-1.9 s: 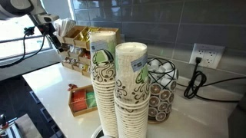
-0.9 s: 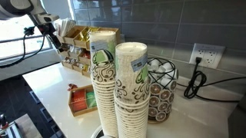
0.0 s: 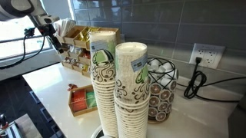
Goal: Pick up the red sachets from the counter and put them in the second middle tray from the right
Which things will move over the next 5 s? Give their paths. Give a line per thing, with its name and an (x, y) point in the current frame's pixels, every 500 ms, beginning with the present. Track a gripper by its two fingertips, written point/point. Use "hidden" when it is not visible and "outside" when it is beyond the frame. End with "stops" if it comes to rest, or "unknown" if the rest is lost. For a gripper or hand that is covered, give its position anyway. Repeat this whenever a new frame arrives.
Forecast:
gripper: (63, 53)/(59, 50) (65, 66)/(59, 63) (69, 72)/(62, 68) (69, 73)/(62, 70) (73, 79)/(64, 77) (74, 84)/(66, 82) (74, 85)/(70, 84) (73, 84)/(72, 84) (76, 78)/(76, 78) (79, 72)/(75, 72) (81, 73)/(71, 73)

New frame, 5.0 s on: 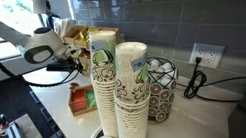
red sachets: (74, 86) (74, 86) (74, 86) (74, 83) (74, 80) (75, 69) (76, 58) (75, 53) (75, 53) (74, 49) (79, 53)
gripper: (81, 73)/(71, 73) (79, 80)/(68, 80) (77, 85)/(68, 85) (74, 85)/(72, 85) (75, 80)/(74, 80) (78, 69)/(77, 69) (77, 58)/(76, 58) (76, 53)/(75, 53) (76, 53)/(75, 53) (77, 50)/(76, 50) (81, 54)/(80, 54)

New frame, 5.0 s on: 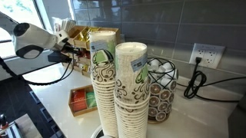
red sachets: (79, 53) (79, 52) (81, 53) (82, 53) (84, 55) hidden hidden hidden hidden (86, 55) (86, 55)
gripper: (81, 54)/(80, 54) (81, 52)/(81, 52) (83, 54)/(83, 54) (86, 55)/(85, 55) (90, 55)/(88, 55) (93, 54)/(87, 53) (92, 53)/(84, 53) (94, 55)/(86, 56) (92, 55)/(84, 55) (90, 54)/(81, 54) (89, 53)/(80, 54)

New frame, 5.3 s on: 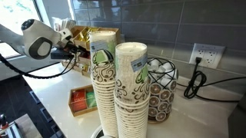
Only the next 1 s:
gripper: (86, 53)/(77, 53) (81, 53)/(71, 53) (76, 51)/(66, 50)

